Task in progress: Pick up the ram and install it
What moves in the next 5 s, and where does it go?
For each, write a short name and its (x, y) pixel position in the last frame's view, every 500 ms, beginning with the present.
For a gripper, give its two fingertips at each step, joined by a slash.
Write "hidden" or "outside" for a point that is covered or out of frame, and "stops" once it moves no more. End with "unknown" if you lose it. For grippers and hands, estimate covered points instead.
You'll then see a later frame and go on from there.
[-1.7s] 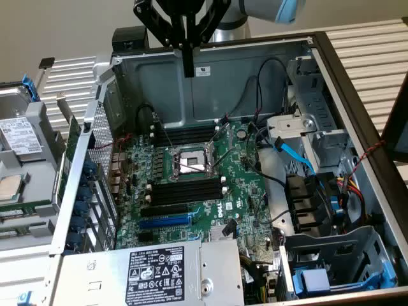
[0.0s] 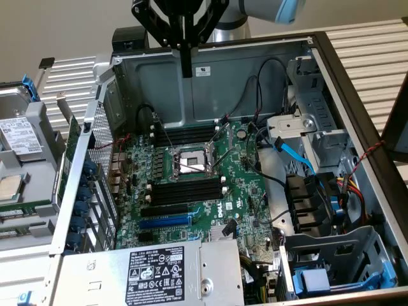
black two-finger gripper: (185, 78)/(190, 78) (171, 81)/(176, 81) (156, 84)/(161, 84) (141, 87)/(146, 87) (126, 91)/(131, 90) (110, 94)/(115, 93) (94, 97)/(99, 96) (78, 100)/(84, 99) (62, 103)/(67, 102) (46, 106)/(51, 106) (31, 110)/(35, 109)

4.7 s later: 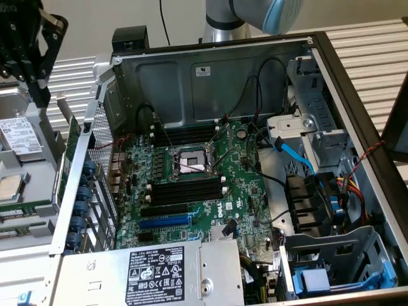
black two-finger gripper: (40, 108)/(45, 107) (25, 111)/(29, 111) (11, 115)/(14, 114) (0, 117)/(2, 117) outside outside outside outside outside outside outside

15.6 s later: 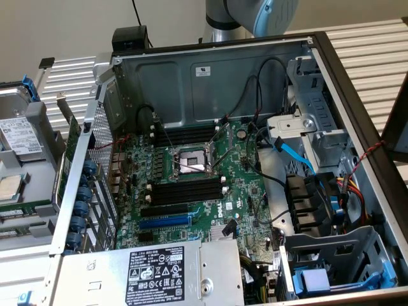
black two-finger gripper: outside outside outside outside outside outside outside (1, 177)/(0, 199) (2, 182)/(0, 203) (4, 189)/(0, 210) (7, 196)/(1, 217)

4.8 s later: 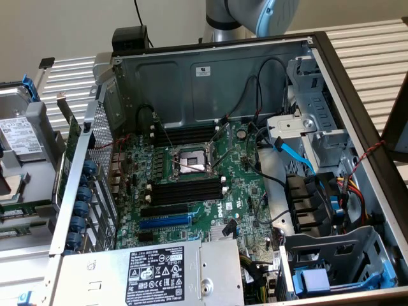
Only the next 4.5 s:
black two-finger gripper: (6, 193)/(0, 215) (9, 199)/(3, 220) (12, 205)/(7, 226) (15, 210)/(11, 231) (16, 212)/(12, 233) (17, 213)/(14, 234) (19, 213)/(15, 234) (20, 214)/(17, 235) stops

